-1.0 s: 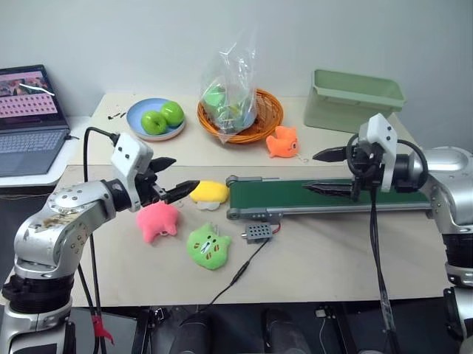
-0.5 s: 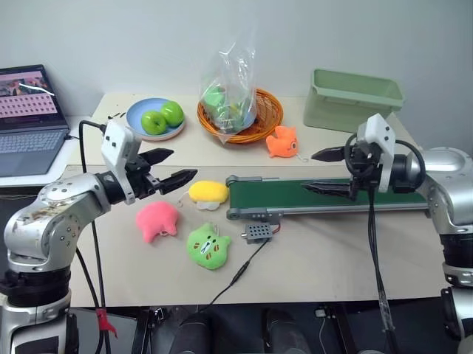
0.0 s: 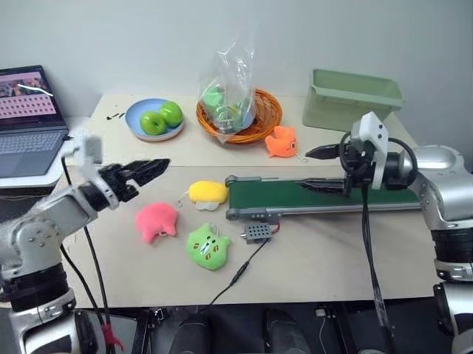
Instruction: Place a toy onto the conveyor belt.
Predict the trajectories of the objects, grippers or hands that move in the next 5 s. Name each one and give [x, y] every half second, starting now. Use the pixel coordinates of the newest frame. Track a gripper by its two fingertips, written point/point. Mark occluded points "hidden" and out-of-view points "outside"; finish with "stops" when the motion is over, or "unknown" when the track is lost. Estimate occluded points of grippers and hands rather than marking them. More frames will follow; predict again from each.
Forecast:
pink plush toy: [157, 221] [157, 221] [158, 221] [160, 221] [180, 164] [218, 131] [245, 183] [259, 185] [288, 186] [324, 185] [363, 186]
left gripper: [164, 160]/[170, 160] [121, 232]/[123, 214] [138, 228]/[140, 216] [152, 223]/[154, 218] [171, 166]/[174, 160] [221, 131]/[219, 141] [249, 185]/[246, 190] [258, 185]/[254, 194] [248, 175]/[244, 202] [215, 178]/[226, 206] [198, 166]/[215, 191]
right gripper: [305, 154]/[296, 183] [304, 168]/[297, 196] [310, 166]/[302, 194] [316, 164]/[306, 192] [311, 161]/[302, 189] [313, 165]/[303, 192] [324, 165]/[310, 192] [328, 165]/[313, 192] [328, 160]/[313, 188] [327, 153]/[312, 182] [315, 153]/[304, 181]

